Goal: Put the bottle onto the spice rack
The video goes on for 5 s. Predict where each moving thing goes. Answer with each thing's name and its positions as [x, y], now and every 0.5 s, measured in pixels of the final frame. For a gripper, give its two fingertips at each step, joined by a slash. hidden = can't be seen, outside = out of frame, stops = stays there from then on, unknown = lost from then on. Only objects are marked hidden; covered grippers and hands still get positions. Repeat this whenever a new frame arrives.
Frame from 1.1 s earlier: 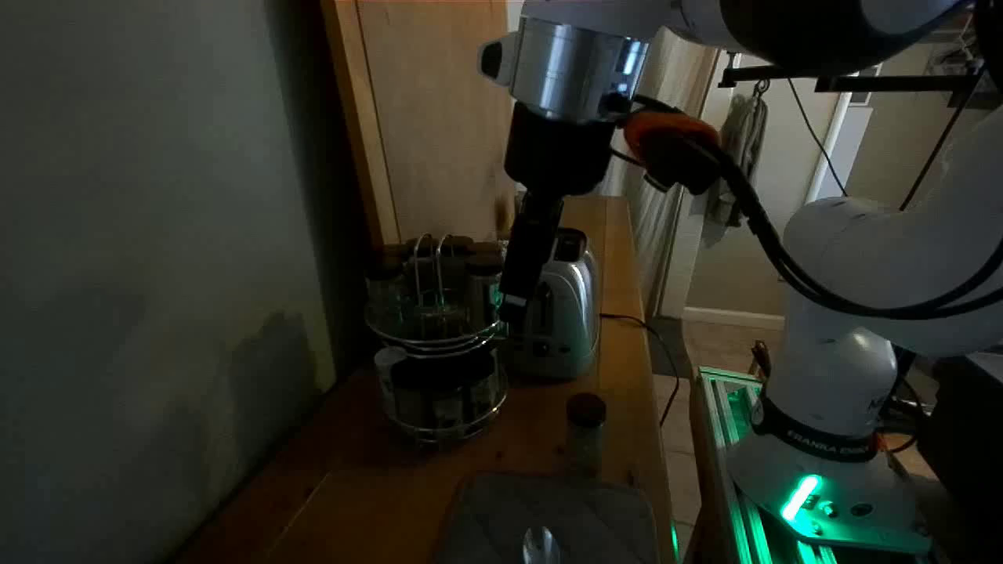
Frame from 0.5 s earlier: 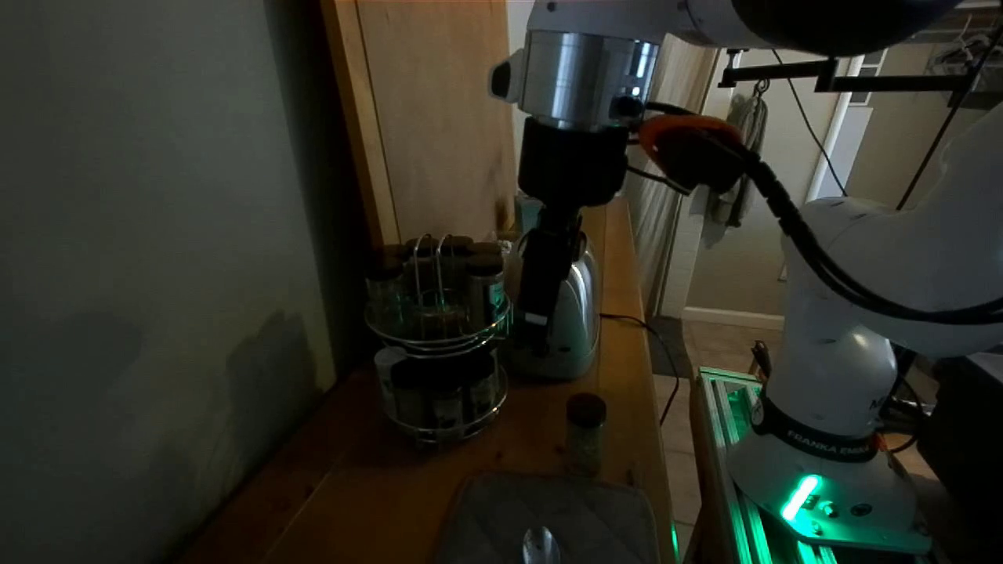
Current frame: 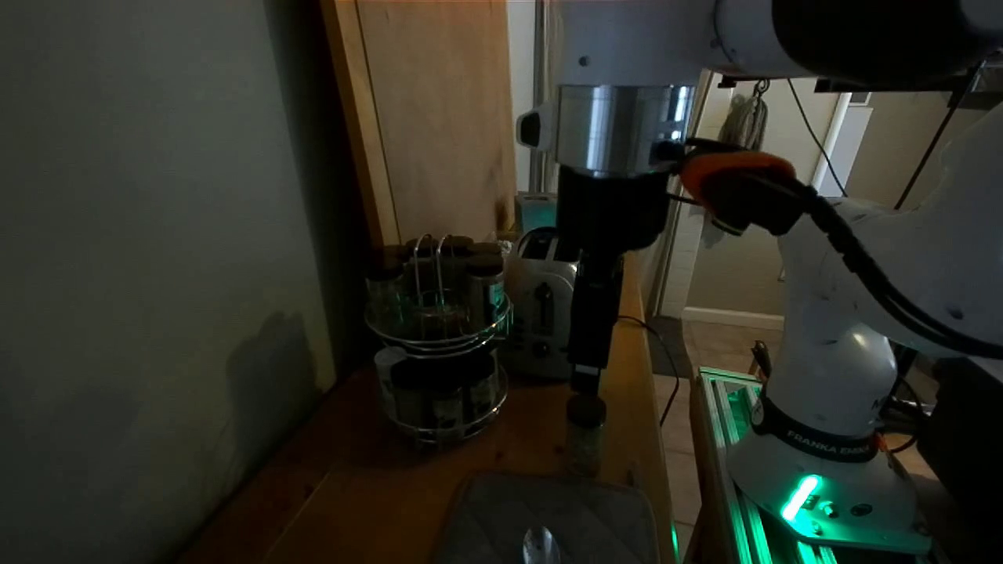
glass spice bottle with dark cap: [585, 436] [585, 436] [585, 436] [585, 436] [585, 436] [585, 436] [587, 432] [580, 396] [545, 331] [520, 302] [494, 274]
gripper: [591, 325]/[580, 382] [596, 345]/[585, 400] [573, 342]/[551, 391] [588, 364]/[566, 415] [598, 385]/[578, 435] [599, 408]/[588, 437] [599, 409]/[589, 438] [604, 377]/[595, 406] [556, 290]/[543, 314] [552, 292]/[540, 316] [519, 243]/[503, 263]

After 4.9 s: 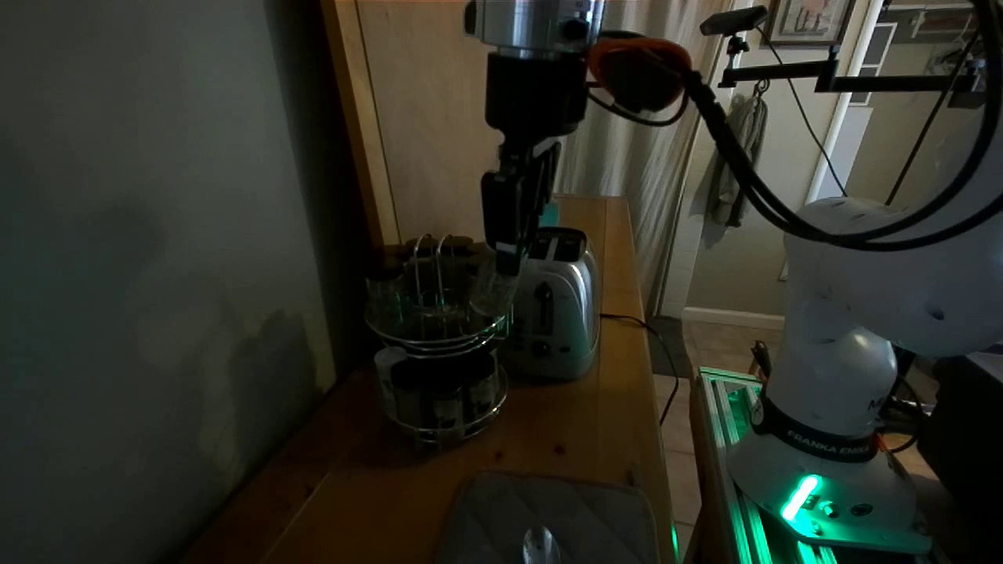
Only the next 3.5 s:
glass spice bottle with dark cap: [498, 277] [474, 265] [472, 290] [475, 299] stops
gripper: [523, 249]/[508, 269] [498, 238]/[482, 255] [497, 260]/[482, 278] [498, 269]/[484, 289] [498, 274]/[485, 294] [496, 267]/[475, 297] [484, 244]/[456, 279] [480, 199]/[448, 236]

